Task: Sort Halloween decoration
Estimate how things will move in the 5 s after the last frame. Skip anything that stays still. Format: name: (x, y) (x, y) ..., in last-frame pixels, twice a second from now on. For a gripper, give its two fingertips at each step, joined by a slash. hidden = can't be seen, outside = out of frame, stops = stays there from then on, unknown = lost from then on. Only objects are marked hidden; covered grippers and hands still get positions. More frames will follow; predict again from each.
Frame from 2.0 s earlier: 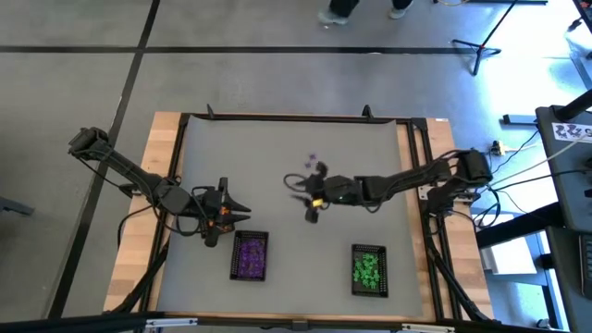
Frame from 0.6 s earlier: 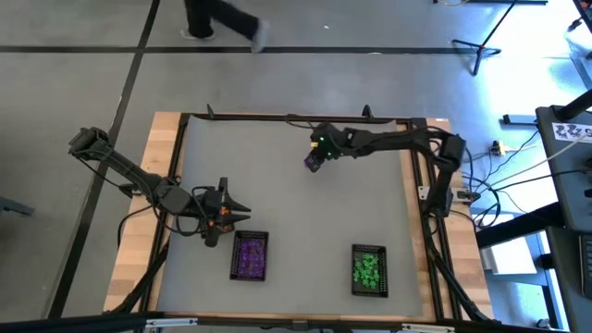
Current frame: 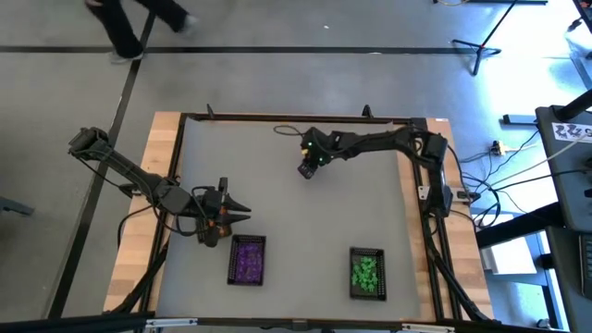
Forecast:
robot's right gripper: (303, 167)/(309, 161) (304, 177)/(308, 170) (301, 171)/(306, 165) (301, 167)/(302, 166) (293, 165)/(293, 165) (273, 228)/(273, 228) (259, 250)/(259, 250) (260, 256)/(258, 246) (283, 212)/(284, 202) (302, 180)/(306, 173) (299, 181)/(303, 176)

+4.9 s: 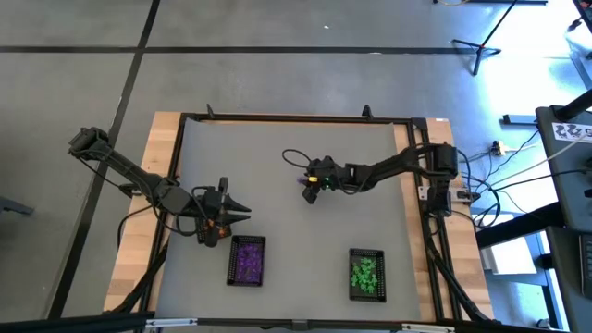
purple toy spider: (300, 180) hidden hidden hidden (254, 253) stops
robot's right gripper: (300, 181)/(304, 175) (300, 182)/(303, 179) (290, 192)/(290, 191) (264, 244)/(264, 244) (257, 255)/(256, 244) (287, 234)/(286, 224) (348, 182)/(349, 176) (370, 162)/(373, 158) (372, 155)/(375, 151) (368, 161)/(371, 157) (368, 162)/(371, 158)

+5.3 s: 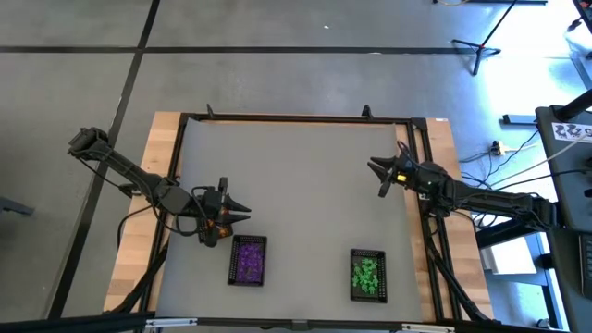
robot's left gripper: (251, 212)/(250, 217) (241, 228)/(239, 232) (253, 163)/(255, 167) (251, 128)/(253, 131) (225, 139)/(227, 142) (224, 146)/(227, 148) stops

